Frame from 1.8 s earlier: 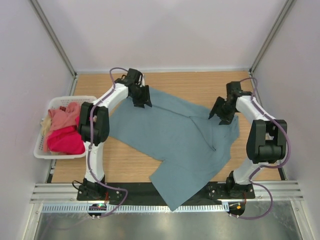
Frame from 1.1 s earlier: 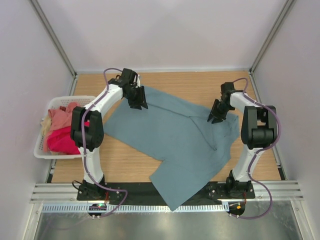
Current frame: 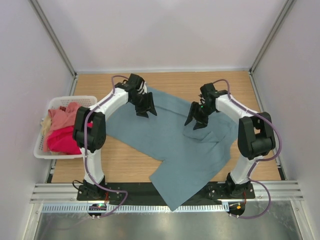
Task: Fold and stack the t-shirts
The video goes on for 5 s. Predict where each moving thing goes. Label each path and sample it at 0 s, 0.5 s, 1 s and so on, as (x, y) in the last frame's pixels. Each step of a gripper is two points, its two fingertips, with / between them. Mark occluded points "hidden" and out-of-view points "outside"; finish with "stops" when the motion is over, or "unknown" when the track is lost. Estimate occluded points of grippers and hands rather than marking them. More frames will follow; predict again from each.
robot's left gripper: (150, 117)/(157, 115) (176, 125)/(183, 124) (181, 128)/(186, 128) (184, 132)/(188, 132) (185, 133)/(186, 133) (185, 133)/(185, 133) (183, 132)/(183, 132) (181, 135)/(181, 135) (169, 125)/(176, 125) (144, 106)/(151, 105) (143, 105)/(150, 104)
robot's right gripper: (186, 124)/(194, 128) (212, 135)/(221, 143) (213, 132)/(222, 139) (209, 131)/(217, 135) (212, 133)/(213, 134) (214, 135)/(214, 135) (213, 141)/(213, 141) (213, 146)/(213, 146) (217, 130)/(225, 137) (232, 119)/(238, 126) (235, 123)/(236, 123)

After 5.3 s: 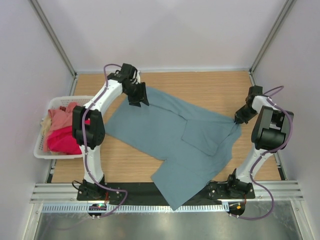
grey-blue t-shirt: (177, 140) (186, 126) (187, 124) (187, 124) (187, 124) (187, 124) (189, 122) (190, 116) (187, 112) (182, 112) (180, 112)
robot's left gripper: (142, 106)/(148, 104) (133, 105)/(141, 102) (131, 96)/(137, 94) (131, 99)/(137, 96) (131, 95)/(131, 95) (122, 101)/(131, 97) (135, 113)/(143, 110) (135, 115)/(144, 112) (130, 111)/(138, 108) (122, 112)/(132, 110) (113, 138)/(122, 136)
robot's right gripper: (237, 123)/(237, 123) (236, 98)/(237, 99) (230, 84)/(242, 91) (218, 102)/(230, 109) (220, 117)/(227, 120) (227, 118)/(237, 123) (226, 108)/(237, 113) (217, 92)/(229, 96) (228, 89)/(243, 95) (224, 129)/(235, 135) (221, 132)/(230, 136)

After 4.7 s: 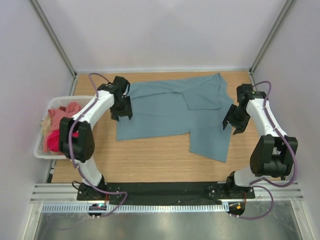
robot's left gripper: (120, 120)/(129, 118) (115, 138)/(123, 136) (116, 139)/(123, 136) (115, 140)/(121, 138) (119, 139)/(120, 139) (119, 139)/(119, 139) (119, 139)/(119, 139) (119, 138)/(119, 138) (117, 137)/(117, 137) (114, 140)/(114, 140) (116, 114)/(117, 114)
robot's right gripper: (224, 129)/(233, 134) (221, 134)/(230, 138) (225, 138)/(233, 145) (225, 139)/(232, 145) (225, 145)/(233, 152) (223, 154)/(230, 159) (222, 156)/(228, 161) (224, 157)/(224, 157) (230, 151)/(230, 151) (233, 146)/(233, 146) (230, 109)/(230, 109)

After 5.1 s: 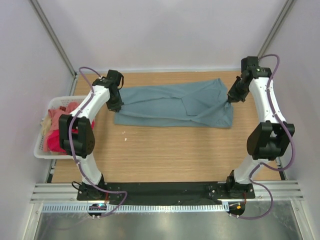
grey-blue t-shirt: (176, 105) (175, 102) (174, 102) (174, 101) (174, 101) (174, 101) (174, 101) (174, 102) (174, 109) (174, 116) (174, 116)
robot's left gripper: (117, 111)/(117, 111) (116, 104)/(116, 104) (117, 103)/(117, 103) (117, 101)/(117, 101) (114, 101)/(119, 100) (111, 97)/(120, 94) (127, 110)/(129, 110) (122, 116)/(124, 115) (120, 124)/(122, 123) (119, 133)/(127, 131) (120, 126)/(128, 123)
robot's right gripper: (229, 102)/(229, 102) (221, 89)/(221, 89) (220, 84)/(220, 84) (218, 83)/(218, 83) (214, 82)/(214, 82) (215, 81)/(220, 88) (221, 94)/(224, 96) (223, 109)/(223, 109) (227, 123)/(228, 123) (222, 117)/(231, 122) (205, 115)/(211, 119)

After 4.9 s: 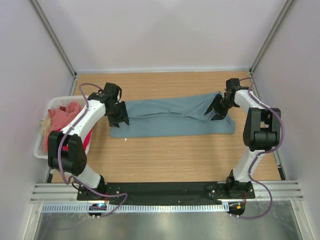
robot's left gripper: (120, 126)/(128, 124) (120, 125)/(128, 122) (121, 123)/(129, 120) (121, 124)/(130, 121) (131, 120)/(139, 118) (127, 117)/(133, 114) (123, 116)/(127, 114) (123, 121)/(128, 119) stops
robot's right gripper: (205, 114)/(211, 119) (203, 118)/(207, 121) (198, 109)/(198, 109) (186, 85)/(192, 91) (197, 95)/(204, 99) (189, 98)/(193, 99) (188, 100)/(192, 101) (188, 98)/(191, 99) (189, 98)/(189, 98) (184, 99)/(184, 99) (183, 98)/(183, 98)

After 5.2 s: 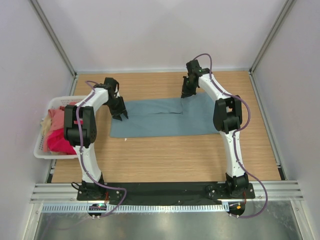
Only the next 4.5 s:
grey-blue t-shirt: (174, 116) (174, 116) (174, 116) (176, 115) (184, 109) (187, 104) (188, 104) (187, 106) (194, 120) (196, 125)
robot's left gripper: (123, 120)/(128, 118) (123, 120)/(128, 118) (122, 116)/(127, 114) (123, 115)/(130, 112) (124, 120)/(131, 118) (124, 118)/(131, 115) (120, 117)/(128, 114) (116, 118)/(125, 115) (123, 123)/(132, 120) (146, 141)/(155, 140)
robot's right gripper: (182, 97)/(182, 97) (179, 96)/(185, 98) (202, 100)/(212, 104) (209, 122)/(219, 130) (221, 103)/(231, 111) (199, 90)/(213, 93) (147, 110)/(160, 109) (144, 125)/(156, 120) (177, 159)/(192, 151) (199, 137)/(216, 142)

